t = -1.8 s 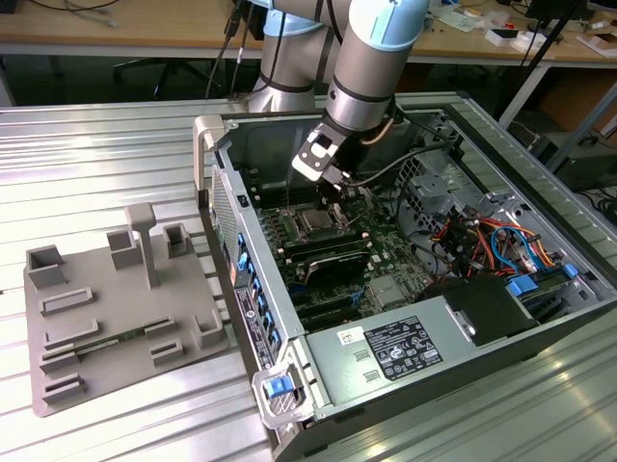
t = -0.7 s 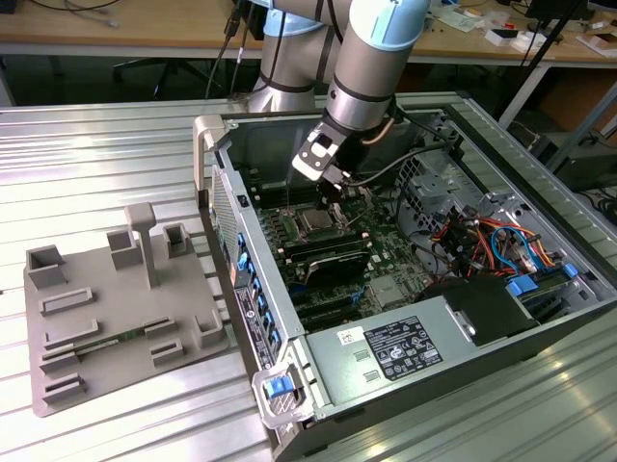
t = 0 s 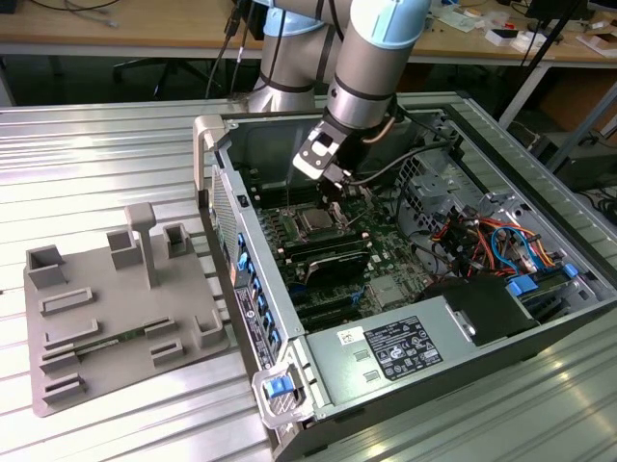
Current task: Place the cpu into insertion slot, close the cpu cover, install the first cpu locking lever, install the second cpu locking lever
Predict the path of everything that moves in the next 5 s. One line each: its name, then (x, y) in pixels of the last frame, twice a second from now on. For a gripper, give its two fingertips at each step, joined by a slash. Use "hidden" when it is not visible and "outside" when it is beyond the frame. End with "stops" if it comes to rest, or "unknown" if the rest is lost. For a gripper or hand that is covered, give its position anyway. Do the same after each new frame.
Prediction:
gripper: (324, 202)/(324, 202) (327, 201)/(327, 201) (329, 200)/(329, 200) (331, 200)/(331, 199) (332, 199)/(332, 199) (334, 199)/(333, 198) stops

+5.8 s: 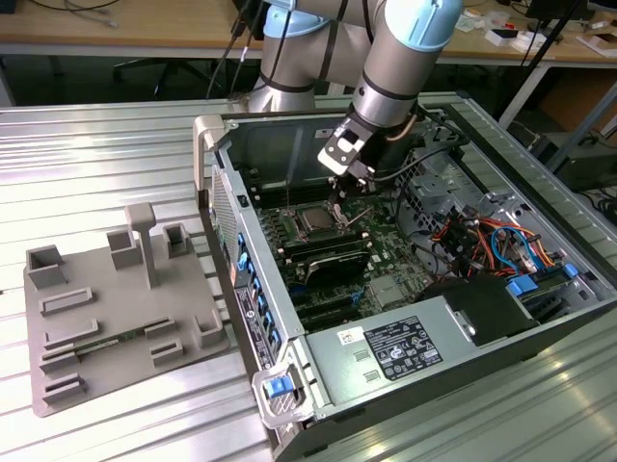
gripper: (340, 196)/(340, 196) (341, 195)/(341, 195) (343, 194)/(342, 194) (344, 192)/(344, 191) (346, 190)/(345, 190) (346, 189)/(346, 189) (346, 188)/(346, 188) (347, 187)/(346, 187) (347, 184)/(347, 184) (348, 182)/(348, 181) (348, 179)/(348, 179)

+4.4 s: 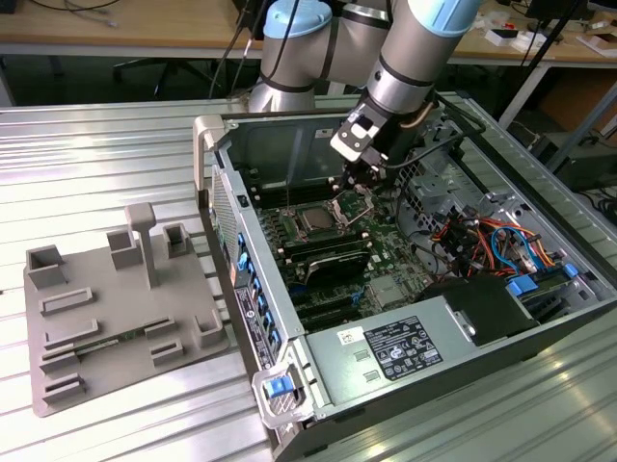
gripper: (348, 182)/(347, 182) (348, 180)/(348, 180) (348, 178)/(348, 178) (349, 176)/(349, 176) (349, 174)/(349, 174) (351, 170)/(350, 170) (358, 173)/(358, 173) (360, 175)/(360, 174) stops

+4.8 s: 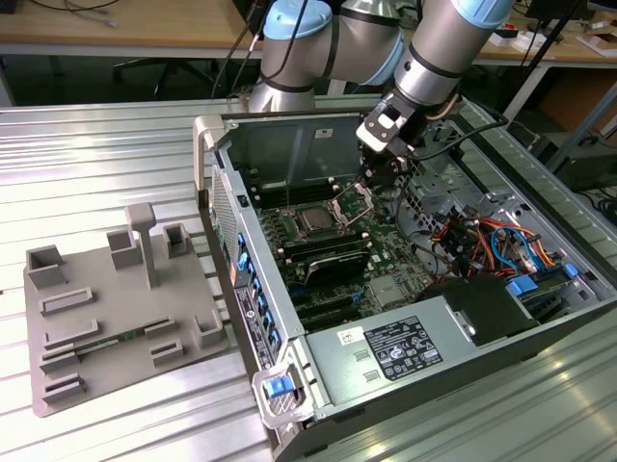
gripper: (364, 175)/(364, 175) (364, 175)/(364, 175) (365, 176)/(365, 175) (366, 176)/(366, 176) (367, 177)/(366, 177) (367, 177)/(366, 177) (367, 177)/(366, 177) (370, 178)/(370, 178) (375, 179)/(375, 178) (376, 184)/(376, 184) (377, 186)/(377, 186)

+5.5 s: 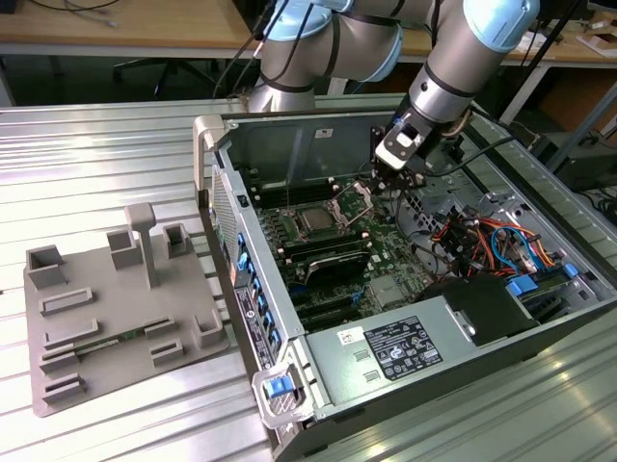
metal CPU socket cover: (352, 203) (350, 203) (348, 202) (345, 202) (343, 201) (342, 201) (341, 200) (338, 201) (329, 208) (316, 218) (316, 218)
gripper: (375, 187)/(375, 187) (369, 188)/(369, 188) (366, 189)/(365, 189) (362, 189)/(362, 189) (359, 190)/(358, 190) (356, 191)/(356, 190) (354, 191)/(354, 191) stops

